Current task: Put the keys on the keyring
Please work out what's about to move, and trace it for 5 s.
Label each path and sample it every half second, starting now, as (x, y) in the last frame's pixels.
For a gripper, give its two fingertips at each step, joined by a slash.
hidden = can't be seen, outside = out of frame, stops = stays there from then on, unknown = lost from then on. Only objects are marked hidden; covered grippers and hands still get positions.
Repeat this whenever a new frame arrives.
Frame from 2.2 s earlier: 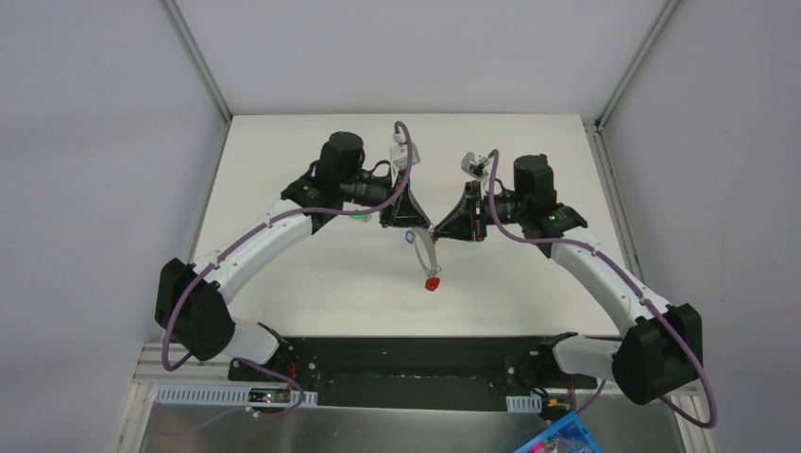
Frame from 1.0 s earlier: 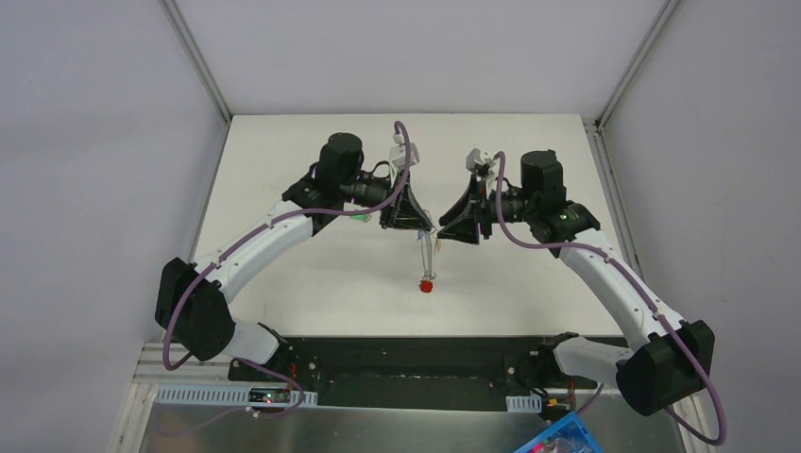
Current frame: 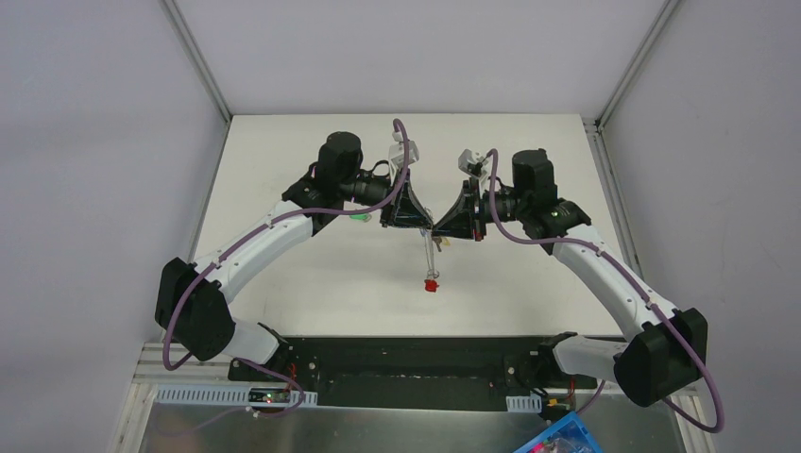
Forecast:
key with red tag: (431, 285) (420, 282) (411, 288) (411, 289) (418, 291) (426, 293) (429, 294) (428, 294) (427, 294) (430, 292) (434, 290)

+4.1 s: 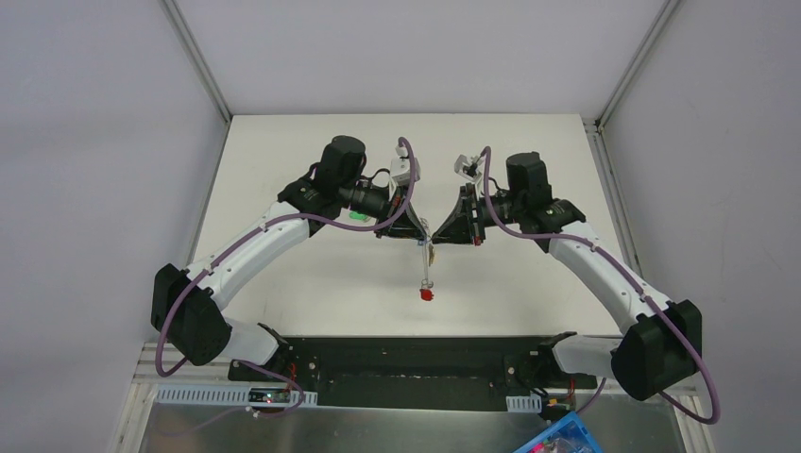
key with red tag: (427, 294) (431, 291) (435, 289) (437, 286) (414, 282) (420, 290) (417, 294) (415, 296) (414, 295) (424, 290) (427, 293)
robot's right gripper: (432, 239)/(432, 239) (430, 239)/(430, 238) (440, 236)/(441, 228) (436, 233)/(437, 226) (435, 231)/(435, 231) (436, 234)/(436, 234) (430, 243)/(430, 243) (428, 245)/(428, 245) (428, 244)/(428, 244) (432, 234)/(432, 232) (440, 234)/(442, 224)

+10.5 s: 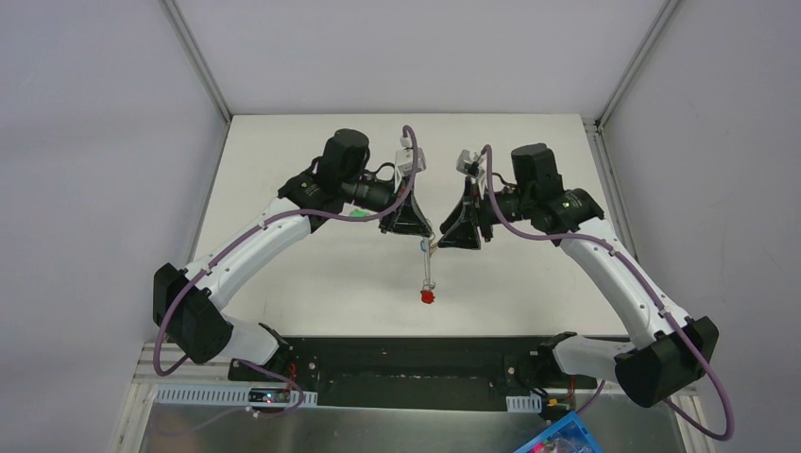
key with red tag: (427, 297) (432, 287) (402, 269) (425, 282) (452, 278) (456, 279) (439, 284) (418, 293) (398, 284) (400, 282) (416, 286)
key with blue tag: (424, 245) (428, 232) (434, 235) (431, 239) (422, 232) (412, 241) (430, 238) (446, 242) (455, 251) (454, 252) (448, 242)
key with yellow tag: (433, 248) (442, 250) (437, 249) (440, 236) (442, 229) (441, 229) (442, 237) (433, 251) (431, 253) (435, 250) (439, 246)
robot's left gripper: (434, 229)/(434, 231) (440, 221)/(440, 222) (443, 217)/(443, 217) (443, 215)/(443, 216) (443, 215)/(443, 216) (443, 214)/(443, 215) (438, 218)/(438, 222) (427, 223)/(428, 238) (431, 227)/(432, 237) (432, 232)/(432, 237) (432, 235)/(432, 236)
robot's right gripper: (438, 243)/(440, 230) (437, 243)/(437, 240) (433, 242)/(433, 239) (445, 237)/(446, 227) (443, 227)/(444, 221) (440, 224)/(440, 223) (440, 226)/(440, 226) (433, 240)/(433, 240) stops

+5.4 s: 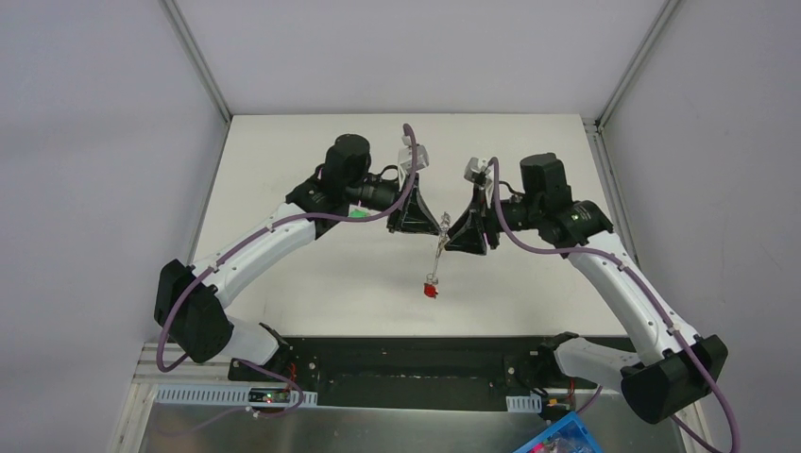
large metal keyring: (439, 248) (427, 238) (426, 244) (441, 250) (435, 250) (438, 243) (427, 255) (436, 267) (448, 275) (460, 284) (467, 287)
key with red tag: (431, 290) (414, 272) (412, 264) (458, 277) (445, 283) (432, 285) (407, 283) (420, 296) (443, 306) (465, 316) (477, 320)
key with blue tag: (443, 234) (442, 233) (441, 233) (428, 232) (434, 230) (456, 225) (457, 252) (452, 250) (444, 251) (437, 252) (435, 253)
key with yellow tag: (443, 241) (434, 246) (431, 243) (448, 234) (449, 240) (451, 243) (452, 245) (459, 262) (478, 273) (497, 284) (507, 287)
key with black tag: hidden (404, 277) (398, 265) (447, 290) (435, 284) (427, 284) (402, 283) (412, 297) (433, 310) (455, 322) (464, 327)
robot's left gripper: (442, 227)/(442, 229) (446, 221)/(446, 222) (446, 218)/(447, 219) (446, 219)/(446, 220) (446, 219)/(446, 220) (439, 223)/(439, 224) (433, 230)/(433, 231) (443, 253)/(443, 255) (451, 266)/(453, 273) (431, 256)/(438, 275) (399, 236)/(410, 257)
robot's right gripper: (445, 245)/(448, 234) (440, 242)/(440, 240) (438, 241)/(439, 239) (447, 238)/(449, 230) (444, 237)/(445, 234) (450, 238)/(450, 238) (449, 238)/(449, 238) (458, 258)/(458, 258) (479, 272)/(479, 272) (494, 280)/(494, 280) (506, 281)/(509, 278)

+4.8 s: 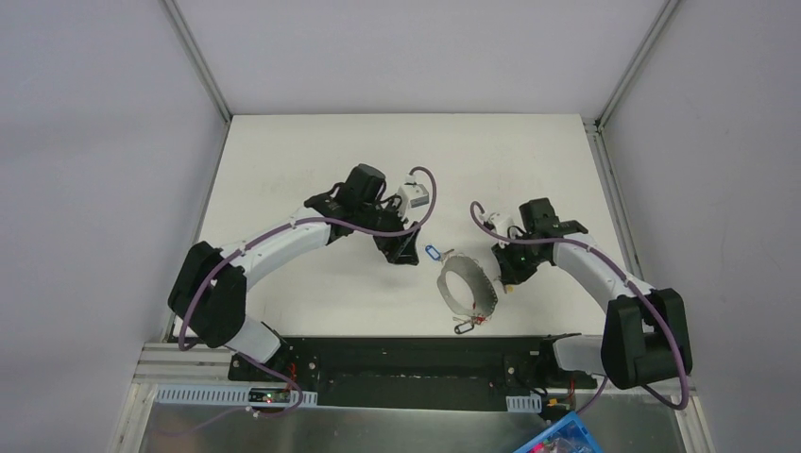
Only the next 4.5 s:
large metal keyring: (467, 287) (467, 287) (467, 287) (467, 287) (469, 286) (469, 271) (464, 254) (453, 243) (440, 255) (440, 255)
key with red tag: (477, 320) (478, 319) (479, 318) (479, 318) (484, 314) (491, 295) (475, 263) (416, 228) hidden hidden
key with blue tag: (436, 253) (435, 253) (434, 253) (434, 253) (434, 253) (430, 253) (442, 257) (481, 262) (438, 289) (451, 287)
key with yellow tag: (507, 287) (507, 288) (507, 289) (507, 288) (506, 285) (495, 262) (472, 238) (435, 234) (430, 245) (427, 246)
key with black tag: (464, 327) (464, 327) (464, 327) (464, 327) (470, 325) (479, 311) (468, 284) (422, 245) hidden hidden
robot's left gripper: (409, 240)/(419, 261) (383, 219)/(398, 244) (365, 211)/(384, 235) (364, 212)/(383, 236) (364, 213)/(383, 236) (363, 215)/(382, 237) (379, 206)/(389, 223) (416, 203)/(419, 220) (430, 221)/(430, 236) (435, 226)/(435, 238)
robot's right gripper: (503, 282)/(504, 280) (502, 271)/(512, 263) (478, 266)/(489, 260) (478, 271)/(485, 268) (482, 270)/(482, 270) (482, 252)/(482, 252) (468, 228)/(468, 228) (452, 224)/(452, 224) (443, 233)/(443, 233) (441, 233)/(441, 233)

